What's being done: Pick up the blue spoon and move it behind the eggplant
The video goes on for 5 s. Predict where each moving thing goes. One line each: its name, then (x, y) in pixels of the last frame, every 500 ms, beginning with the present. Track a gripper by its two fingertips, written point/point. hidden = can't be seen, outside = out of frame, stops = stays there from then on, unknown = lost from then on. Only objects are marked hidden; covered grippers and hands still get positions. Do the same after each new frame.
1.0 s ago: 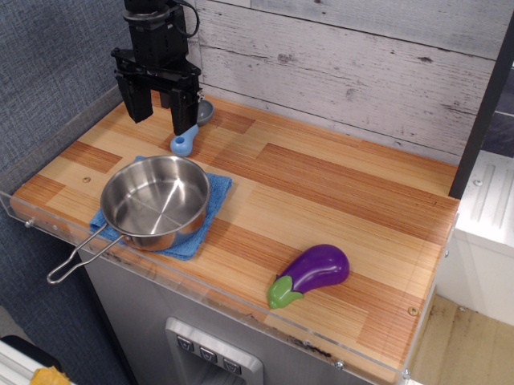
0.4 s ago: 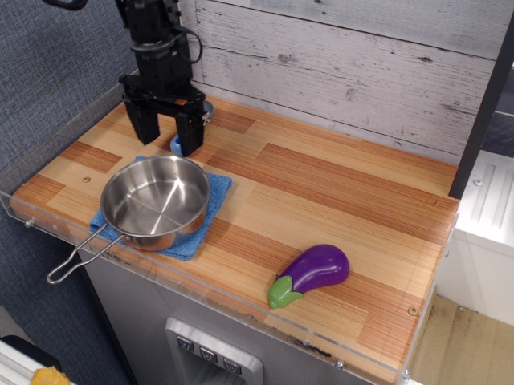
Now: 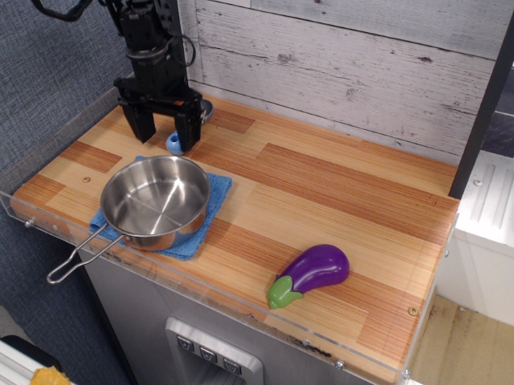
blue-handled spoon with gray bowl: (189, 126) (178, 124) (171, 122) (194, 110) (266, 124) (330, 165) (328, 174) (327, 175) (320, 173) stops
black robot gripper: (145, 141)/(186, 151) (152, 136)/(183, 142) (157, 135)/(175, 140) (183, 123)/(202, 129) (254, 138)/(275, 144) (316, 181)/(341, 188) (298, 170)/(329, 178) (257, 125)/(306, 133) (200, 65)/(249, 71) (177, 71)/(221, 79) (167, 87)/(212, 97)

